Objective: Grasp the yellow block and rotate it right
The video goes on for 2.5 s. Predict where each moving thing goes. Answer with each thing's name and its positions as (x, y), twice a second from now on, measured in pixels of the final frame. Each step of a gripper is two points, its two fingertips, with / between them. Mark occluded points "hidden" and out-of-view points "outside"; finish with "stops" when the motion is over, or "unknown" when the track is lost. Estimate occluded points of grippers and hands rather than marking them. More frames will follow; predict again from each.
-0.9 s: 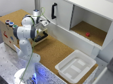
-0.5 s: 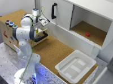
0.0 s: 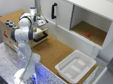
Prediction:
yellow block: (35, 30) (35, 30) (35, 30) (35, 31) (36, 33) (37, 34)
gripper: (36, 29)/(34, 29) (36, 29)/(34, 29) (37, 29)/(35, 28) (37, 30)/(35, 29) (38, 30)/(36, 29) (39, 30)/(37, 29)

